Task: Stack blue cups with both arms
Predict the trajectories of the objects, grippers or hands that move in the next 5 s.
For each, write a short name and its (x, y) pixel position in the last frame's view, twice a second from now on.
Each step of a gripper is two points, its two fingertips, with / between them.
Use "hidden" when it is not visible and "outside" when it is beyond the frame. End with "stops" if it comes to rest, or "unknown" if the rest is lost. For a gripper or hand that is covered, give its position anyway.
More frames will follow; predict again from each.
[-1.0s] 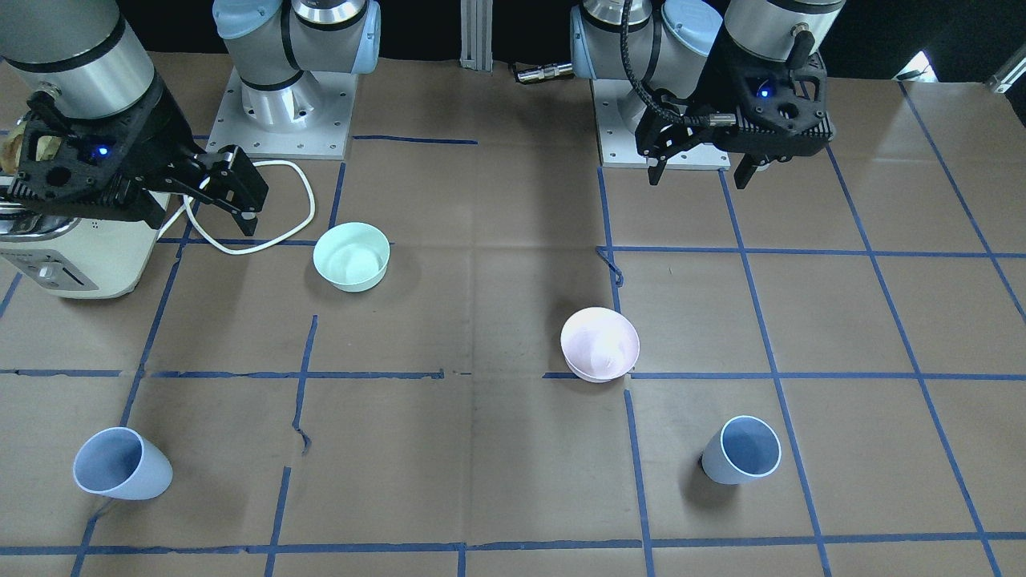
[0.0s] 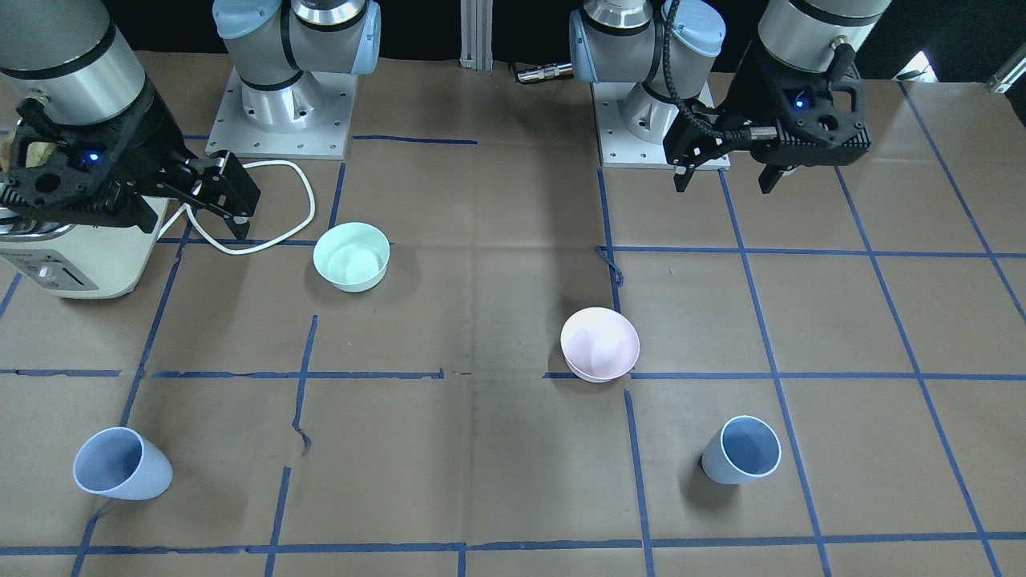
blue cup: (741, 450) (741, 450) (741, 450) (741, 450) (741, 450) (726, 449) (645, 442) (564, 435) (489, 429) (474, 437) (470, 439)
blue cup: (122, 463) (122, 463) (122, 463) (122, 463) (122, 463) (117, 458) (92, 427) (67, 396) (46, 366) (61, 342) (72, 331)
robot's left gripper: (756, 192)/(679, 190) (773, 284)/(698, 281) (769, 390)/(697, 387) (747, 422)/(681, 420) (732, 442)/(673, 440) (702, 446)/(693, 446) (677, 441)/(674, 441) (517, 415)/(514, 415) (459, 419)/(456, 418) (452, 426)/(448, 425) (470, 428)/(424, 414)
robot's right gripper: (239, 235)/(154, 228) (107, 274)/(17, 270) (52, 346)/outside (83, 412)/(6, 409) (98, 441)/(26, 436) (119, 450)/(53, 446) (103, 451)/(89, 450) (65, 452)/(62, 452) (3, 367)/outside (15, 335)/(10, 335) (28, 331)/(24, 331)

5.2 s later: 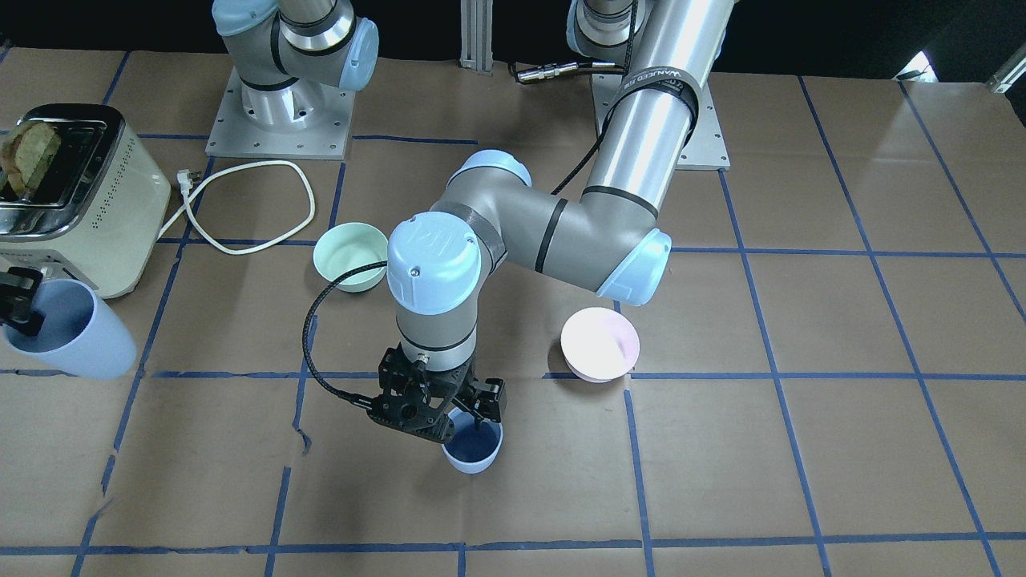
blue cup: (75, 329) (99, 336) (185, 362) (282, 380) (378, 398) (458, 413) (464, 420) (470, 427) stops
robot's left gripper: (472, 423)/(416, 406) (505, 364)/(431, 344) (657, 259)/(575, 250) (704, 195)/(624, 192) (717, 193)/(636, 194) stops
robot's right gripper: (36, 328)/(31, 327) (64, 330)/(60, 330) (150, 355)/(146, 355) (343, 395)/(339, 394) (423, 406)/(419, 406) (427, 403)/(424, 403) (436, 413)/(433, 413) (450, 418)/(433, 415) (463, 414)/(400, 401) (373, 340)/(294, 325) (271, 244)/(192, 227)

